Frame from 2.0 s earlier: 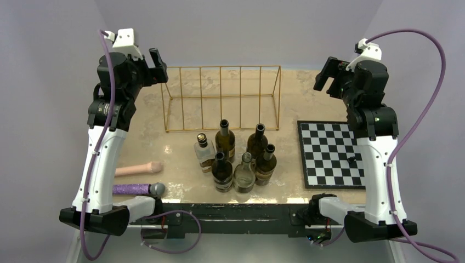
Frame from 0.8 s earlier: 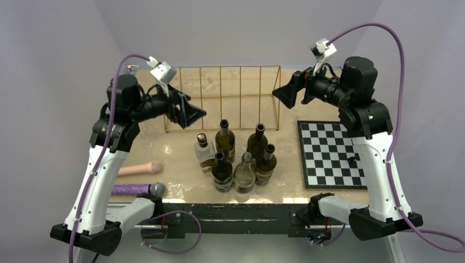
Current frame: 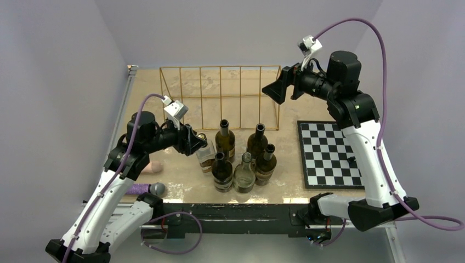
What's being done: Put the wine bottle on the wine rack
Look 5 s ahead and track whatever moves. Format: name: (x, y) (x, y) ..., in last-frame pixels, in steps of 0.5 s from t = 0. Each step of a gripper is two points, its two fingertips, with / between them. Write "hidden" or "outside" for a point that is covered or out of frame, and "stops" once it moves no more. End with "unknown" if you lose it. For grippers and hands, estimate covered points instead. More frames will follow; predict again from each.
square clear glass bottle: (206, 155) (206, 155) (206, 155) (199, 151) (181, 129) (175, 116) (173, 113) (173, 109) (174, 107) (174, 105) (174, 102)
robot's left gripper: (197, 133)/(206, 141) (199, 132)/(207, 141) (204, 138)/(208, 143) (195, 134)/(200, 138) (171, 114)/(178, 116) (163, 92)/(171, 92) (161, 89)/(168, 87) (162, 86)/(169, 85) (163, 85)/(170, 84) (165, 79)/(171, 79) (165, 77)/(175, 75)
robot's right gripper: (263, 89)/(279, 78) (263, 86)/(281, 76) (265, 85)/(284, 76) (268, 84)/(288, 75) (269, 85)/(290, 77) (273, 86)/(294, 78) (275, 92)/(295, 83) (276, 94)/(297, 86) (276, 96)/(297, 88) stops

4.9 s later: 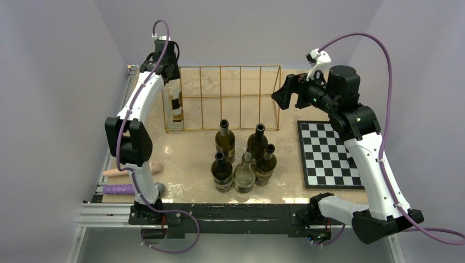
green wine bottle with silver neck: (225, 143) (225, 143) (225, 143) (225, 143) (225, 143) (226, 143) (212, 132) (196, 113) (188, 107) (189, 107) (190, 103)
robot's left gripper: (166, 77)/(174, 76) (161, 73)/(178, 71) (191, 81)/(206, 91) (220, 110)/(227, 126) (225, 123)/(231, 133) (226, 123)/(229, 128) (214, 113)/(219, 117) (188, 90)/(195, 91) (180, 83)/(187, 83) (182, 83)/(189, 83) (183, 78)/(190, 78)
robot's right gripper: (273, 94)/(293, 89) (273, 94)/(293, 89) (267, 93)/(287, 87) (265, 93)/(284, 87) (265, 93)/(284, 87) (265, 93)/(283, 88) (265, 92)/(284, 87) (266, 90)/(286, 86) (269, 92)/(288, 89) (270, 94)/(290, 92) (271, 97)/(290, 95)

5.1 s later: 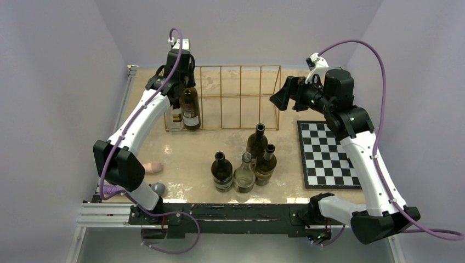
robot's left gripper: (182, 78)/(189, 78) (183, 79)/(189, 79) (185, 75)/(192, 75) (184, 80)/(195, 80) (179, 76)/(198, 77) (202, 84)/(216, 98) (220, 120)/(223, 139) (221, 137)/(224, 159) (221, 149)/(225, 166) (220, 149)/(226, 164) (226, 154)/(229, 163)
robot's right gripper: (271, 98)/(290, 95) (271, 99)/(290, 97) (272, 99)/(291, 97) (273, 100)/(292, 98) (273, 99)/(292, 98) (270, 94)/(288, 92) (266, 92)/(283, 90) (264, 88)/(280, 87) (264, 87)/(280, 86) (265, 90)/(281, 90) (265, 92)/(282, 92)

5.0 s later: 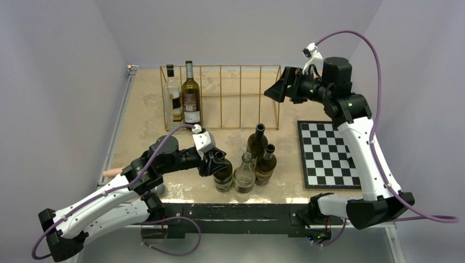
green wine bottle with black neck: (222, 173) (219, 164) (211, 143) (208, 124) (209, 113) (210, 104) (210, 102) stops
robot's left gripper: (226, 154)/(229, 163) (222, 142)/(226, 149) (213, 112)/(220, 116) (203, 92)/(211, 93) (203, 81)/(211, 82) (205, 77)/(213, 78) (205, 79)/(212, 79) (206, 78)/(213, 78) (207, 74)/(213, 74) (206, 75)/(216, 75) (205, 75)/(222, 75)
robot's right gripper: (265, 92)/(282, 92) (265, 91)/(282, 91) (272, 87)/(288, 86) (273, 92)/(290, 91) (284, 92)/(304, 91) (285, 98)/(305, 95) (285, 99)/(306, 96) stops

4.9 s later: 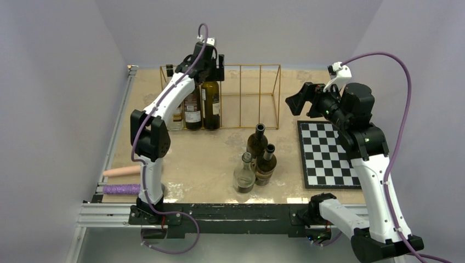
round clear wine bottle: (244, 175) (244, 175) (244, 175) (244, 175) (244, 175) (244, 174) (243, 171) (232, 158) (231, 129) (232, 114) (233, 105)
robot's left gripper: (205, 76)/(221, 76) (211, 66)/(228, 73) (229, 117)/(234, 138) (245, 140)/(245, 160) (248, 147)/(249, 165) (252, 154)/(254, 169) (252, 154)/(254, 163) (240, 140)/(244, 148) (234, 106)/(240, 112) (232, 89)/(239, 92) (233, 82)/(240, 85)
robot's right gripper: (287, 99)/(309, 97) (284, 97)/(304, 94) (280, 95)/(300, 90) (279, 95)/(299, 91) (279, 95)/(299, 91) (279, 96)/(298, 93) (279, 97)/(299, 94) (279, 96)/(299, 93) (281, 100)/(301, 96) stops

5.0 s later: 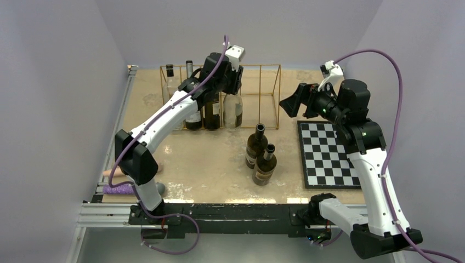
robot's left gripper: (233, 81)/(240, 84) (231, 81)/(238, 84) (231, 77)/(238, 80) (230, 74)/(237, 75) (227, 71)/(235, 73) (225, 75)/(235, 77) (222, 76)/(239, 80) (220, 64)/(239, 70) (229, 69)/(245, 77) (226, 66)/(240, 70) (225, 67)/(238, 70)
robot's right gripper: (281, 102)/(301, 99) (281, 103)/(301, 100) (281, 103)/(301, 100) (280, 103)/(300, 101) (283, 101)/(303, 100) (283, 101)/(304, 101) (281, 104)/(300, 102) (277, 122)/(290, 108) (268, 149)/(278, 132) (263, 154)/(271, 141) (265, 149)/(268, 144)

